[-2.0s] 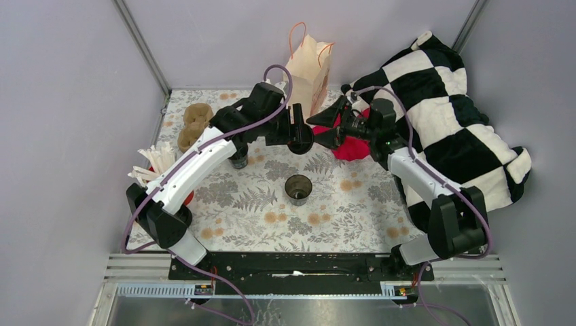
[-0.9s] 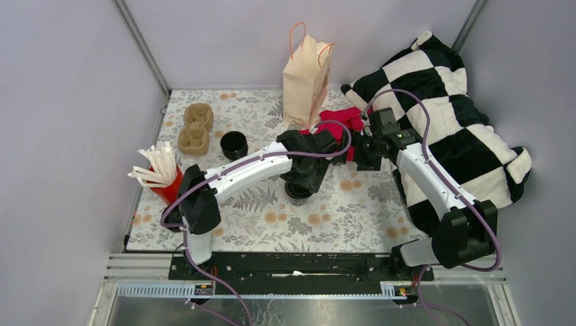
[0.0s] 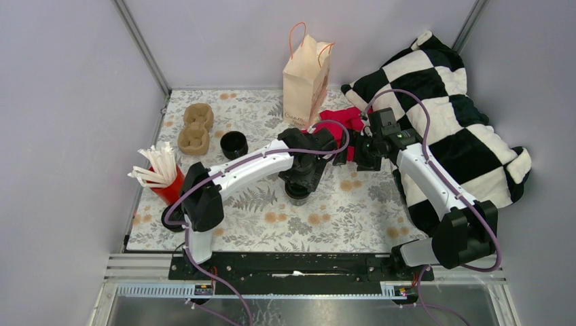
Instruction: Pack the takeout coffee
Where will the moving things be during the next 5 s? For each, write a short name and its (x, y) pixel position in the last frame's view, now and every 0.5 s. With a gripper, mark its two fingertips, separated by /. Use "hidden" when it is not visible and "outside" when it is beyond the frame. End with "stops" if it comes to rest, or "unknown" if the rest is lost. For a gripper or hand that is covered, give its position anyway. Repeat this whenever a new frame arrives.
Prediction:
robot's left gripper: (289, 181)/(307, 189) (289, 182)/(307, 189) (288, 184)/(306, 191) (287, 184)/(307, 192) (285, 180)/(311, 189) (270, 185)/(280, 181) (281, 186)/(285, 184) (280, 188)/(286, 186) (281, 190)/(286, 187) stops
robot's right gripper: (334, 163)/(356, 168) (334, 164)/(357, 169) (334, 165)/(357, 169) (335, 165)/(357, 170) (333, 168)/(354, 171) (308, 179)/(318, 183) (306, 184)/(315, 188) (304, 188)/(313, 192) stops

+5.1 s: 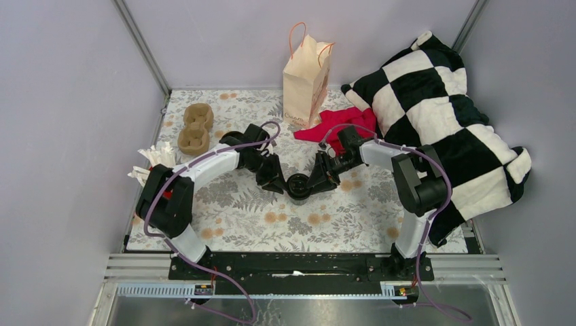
dark coffee cup: (298, 190) (299, 190) (299, 190) (299, 190) (299, 189) (300, 190) (290, 189) (277, 187) (275, 187) (275, 189) (281, 195)
black cup lid: (299, 186) (299, 186) (299, 186) (299, 186) (299, 186) (301, 186) (303, 186) (306, 185) (315, 186) (318, 184) (323, 184)
robot's left gripper: (284, 193)/(288, 191) (284, 195)/(288, 193) (284, 196)/(289, 194) (284, 194)/(289, 192) (281, 192)/(288, 190) (283, 190)/(290, 189) (280, 189)/(290, 187) (274, 186)/(286, 183) (266, 186)/(286, 181) (281, 169)/(295, 170) (278, 173)/(281, 174)
robot's right gripper: (306, 188)/(311, 193) (306, 189)/(312, 193) (306, 190)/(312, 194) (305, 188)/(312, 192) (303, 187)/(313, 191) (302, 186)/(313, 190) (305, 185)/(316, 189) (305, 186)/(316, 189) (307, 182)/(321, 185) (312, 178)/(329, 182) (319, 178)/(336, 181)

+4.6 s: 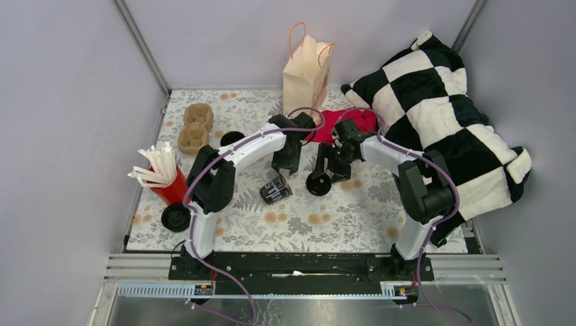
dark coffee cup: (275, 189) (282, 197) (285, 206) (282, 214) (281, 211) (274, 191) (290, 179) (303, 177) (304, 185) stops
black cup lid: (319, 184) (324, 185) (323, 185) (323, 185) (323, 183) (321, 180) (328, 173) (335, 168) (334, 169) (319, 159) (309, 117)
robot's left gripper: (279, 171)/(289, 173) (273, 171)/(289, 175) (282, 187)/(300, 193) (285, 199)/(291, 202) (286, 193)/(286, 193) (267, 171)/(267, 171) (285, 160)/(285, 160) (299, 164)/(299, 164) (292, 172)/(297, 170) (285, 146)/(300, 144) (298, 115)/(305, 110)
robot's right gripper: (314, 177)/(330, 181) (320, 179)/(338, 181) (322, 179)/(340, 181) (324, 181)/(342, 182) (326, 181)/(340, 181) (328, 182)/(335, 182) (336, 178)/(336, 178) (349, 170)/(349, 170) (346, 172)/(346, 172) (321, 163)/(321, 163) (307, 124)/(307, 124)

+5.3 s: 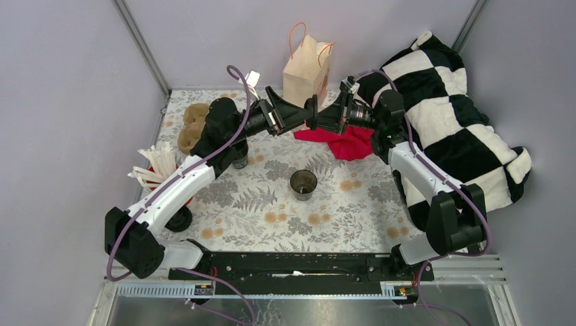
black cup lid: (311, 113) (312, 117) (313, 118) (310, 140) (306, 162) (303, 181) stops
robot's left gripper: (305, 119)/(312, 112) (307, 117)/(313, 110) (308, 117)/(314, 111) (299, 128)/(314, 125) (300, 173)/(318, 181) (297, 174)/(315, 183) (296, 173)/(314, 183) (296, 173)/(313, 183) (294, 172)/(313, 183) (295, 167)/(319, 178) (277, 173)/(289, 170)
robot's right gripper: (308, 120)/(308, 120) (308, 126)/(308, 126) (307, 127)/(307, 127) (334, 135)/(348, 146) (342, 162)/(360, 170) (342, 162)/(361, 170) (342, 162)/(361, 170) (342, 163)/(361, 170) (342, 163)/(360, 170) (335, 167)/(352, 174) (313, 177)/(322, 181)

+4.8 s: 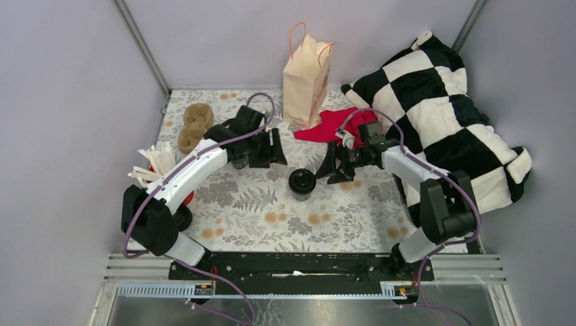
black cup lid: (302, 181) (302, 181) (302, 180) (302, 178) (306, 178) (308, 178) (310, 177) (311, 176) (313, 175) (318, 181) (328, 188)
robot's left gripper: (272, 166)/(288, 163) (283, 179)/(291, 177) (285, 181)/(291, 179) (287, 181)/(292, 179) (291, 183)/(295, 181) (293, 187)/(297, 185) (292, 179)/(300, 177) (292, 179)/(301, 176) (290, 174)/(301, 171) (282, 181)/(294, 178) (279, 179)/(295, 175)
robot's right gripper: (315, 176)/(327, 181) (311, 179)/(319, 183) (310, 179)/(317, 183) (309, 180)/(315, 185) (313, 181)/(318, 187) (315, 182)/(320, 188) (316, 178)/(324, 184) (317, 176)/(325, 181) (317, 175)/(326, 180) (314, 171)/(324, 176) (314, 171)/(326, 176)

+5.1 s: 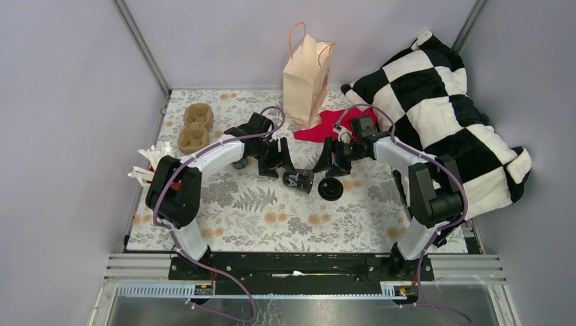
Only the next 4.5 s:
dark coffee cup: (298, 180) (298, 178) (301, 182) (309, 191) (309, 191) (309, 190) (306, 194) stops
black cup lid: (330, 189) (330, 189) (330, 189) (330, 189) (330, 189) (330, 189) (330, 189) (330, 188) (331, 176) (307, 191)
robot's left gripper: (280, 176)/(295, 171) (277, 179)/(289, 175) (245, 163)/(260, 158) (239, 164)/(255, 159) (243, 163)/(262, 157) (283, 177)/(299, 174) (297, 179)/(309, 178) (294, 178)/(306, 177) (282, 178)/(296, 176) (265, 183)/(281, 179)
robot's right gripper: (313, 171)/(325, 176) (300, 178)/(300, 178) (295, 192)/(295, 192) (297, 204)/(308, 194) (309, 168)/(328, 160) (332, 191)/(353, 187) (323, 192)/(342, 184) (323, 191)/(340, 183) (327, 181)/(346, 172) (300, 194)/(316, 182)

